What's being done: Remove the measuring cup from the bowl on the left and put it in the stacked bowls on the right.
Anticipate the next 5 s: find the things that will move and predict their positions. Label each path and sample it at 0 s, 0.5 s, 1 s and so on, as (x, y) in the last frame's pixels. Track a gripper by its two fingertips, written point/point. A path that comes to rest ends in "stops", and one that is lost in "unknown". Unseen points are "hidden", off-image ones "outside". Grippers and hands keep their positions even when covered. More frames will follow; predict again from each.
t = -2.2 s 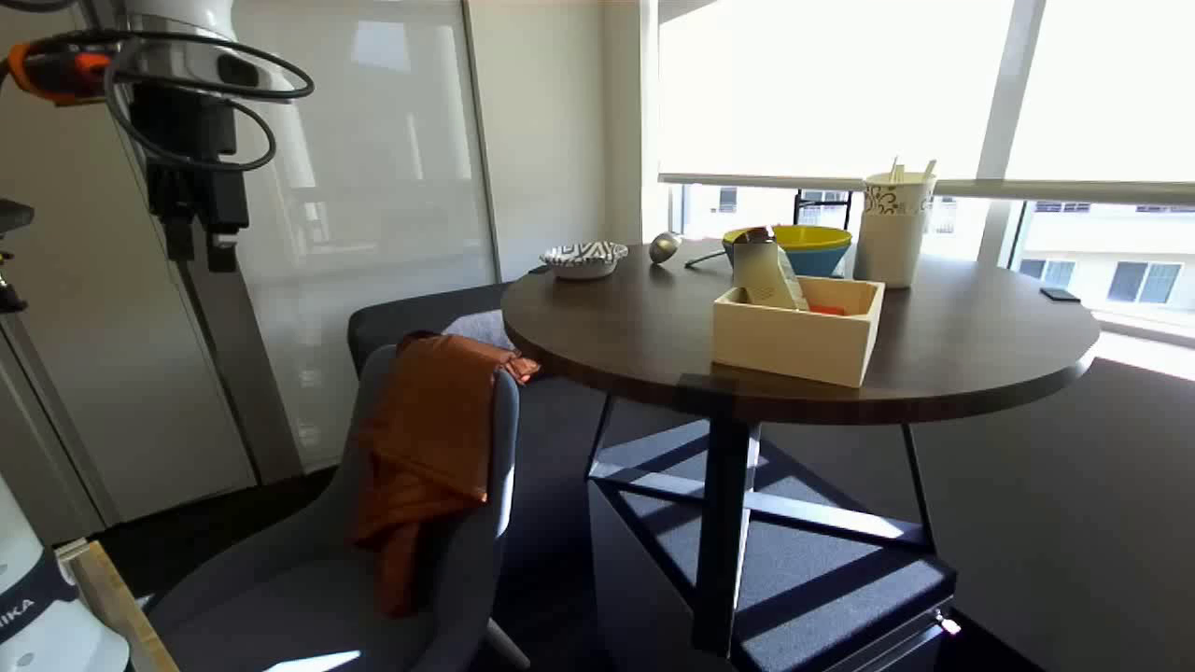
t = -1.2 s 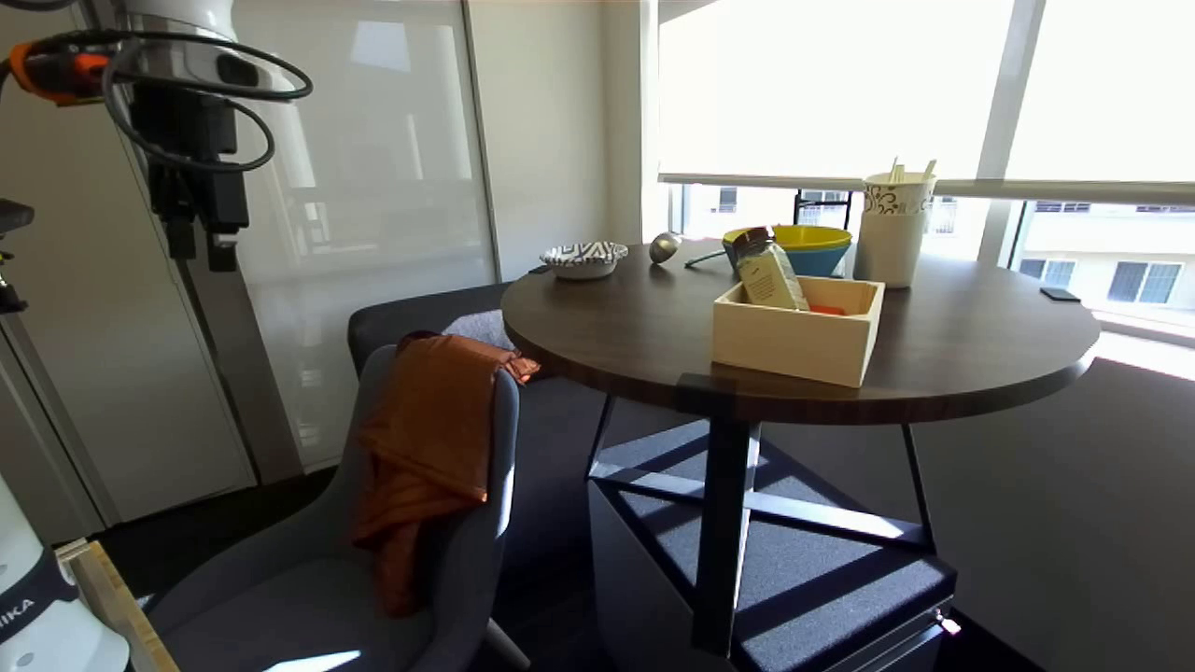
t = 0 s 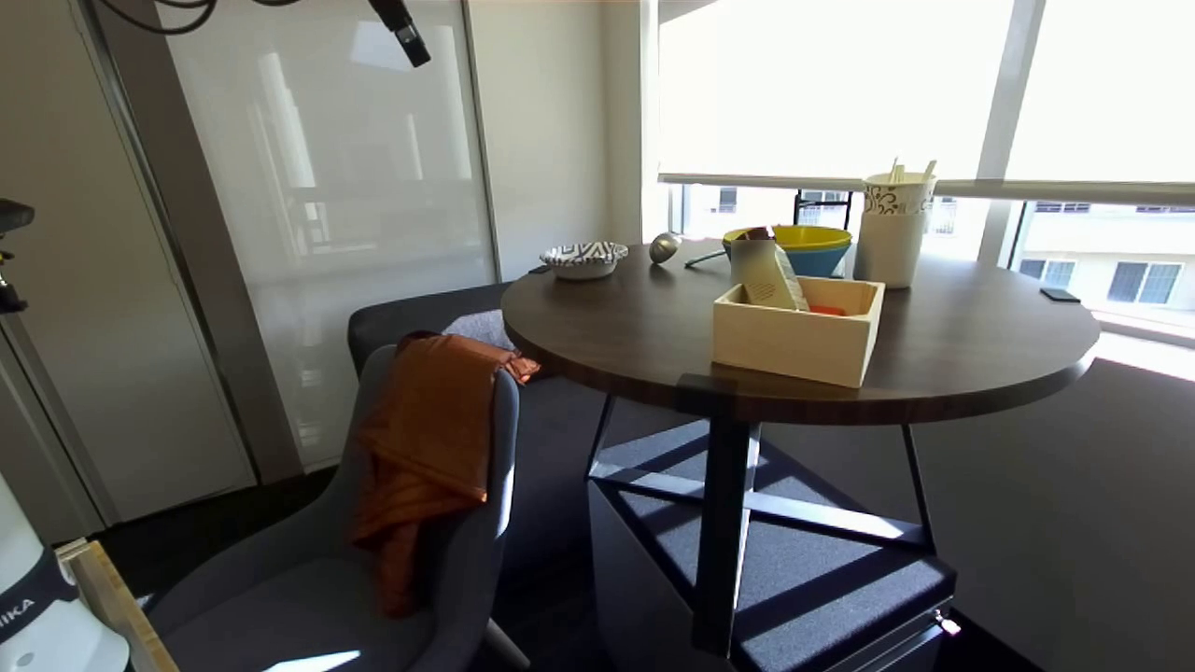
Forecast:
gripper: (420, 63)/(416, 50) (452, 54)/(452, 44) (452, 53)/(452, 43) (514, 77)/(519, 72) (578, 111)/(566, 107) (594, 110)/(578, 108) (625, 154)/(612, 149) (674, 193)/(664, 183) (681, 200)/(671, 191) (695, 248)/(686, 232) (707, 252)/(698, 234)

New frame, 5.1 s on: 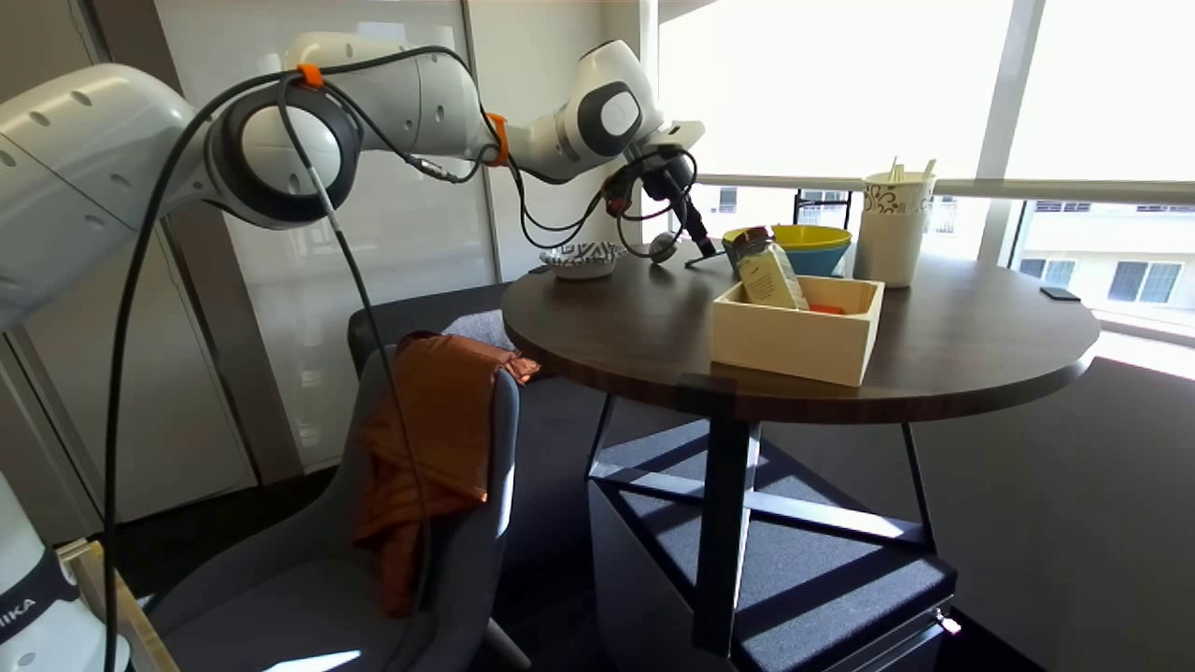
teal measuring cup: (724, 256) (724, 256) (724, 256) (724, 256) (724, 256) (726, 257) (725, 257) (716, 224) (702, 179) (719, 155) (734, 149)
gripper: (708, 252)/(699, 235) (711, 259)/(702, 247) (702, 265)/(696, 256) (697, 256)/(692, 246) (699, 261)/(693, 250) (704, 266)/(700, 258) (705, 264)/(703, 260) (690, 237)/(689, 232) (671, 182)/(668, 179) (697, 146)/(689, 148) (708, 145)/(697, 148)

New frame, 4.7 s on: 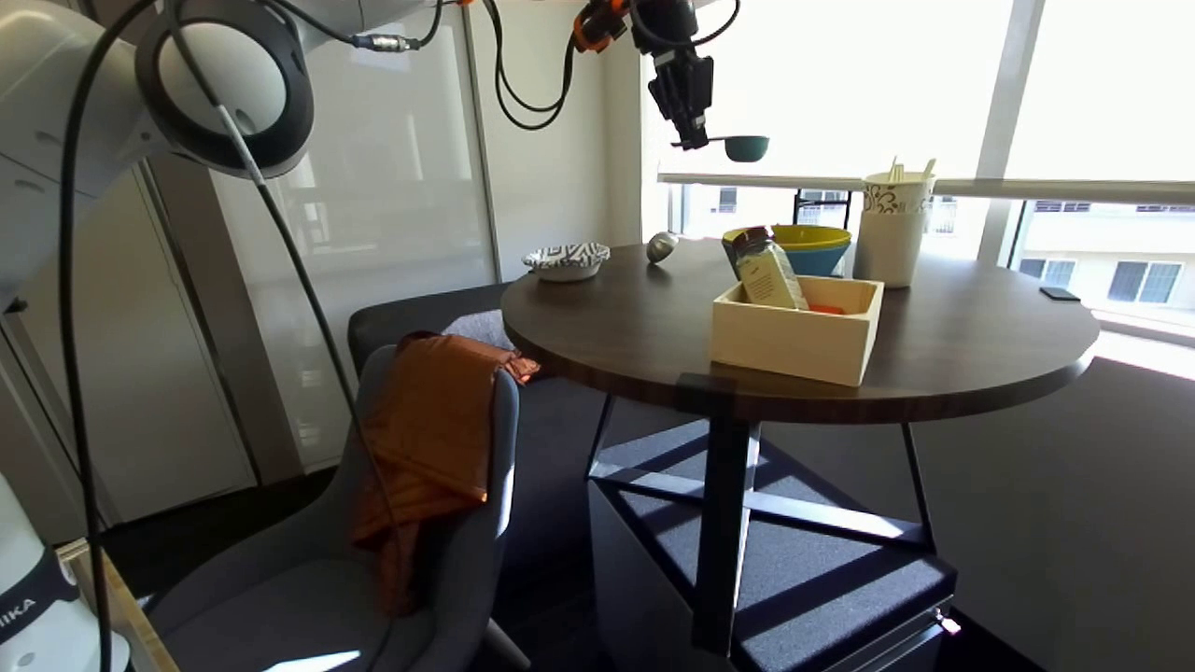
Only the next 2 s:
teal measuring cup: (726, 147) (738, 150) (744, 168) (752, 179) (749, 222)
gripper: (700, 146)/(692, 147) (717, 144)/(704, 148) (729, 153)/(711, 158) (736, 166)/(718, 171) (746, 213)/(727, 215)

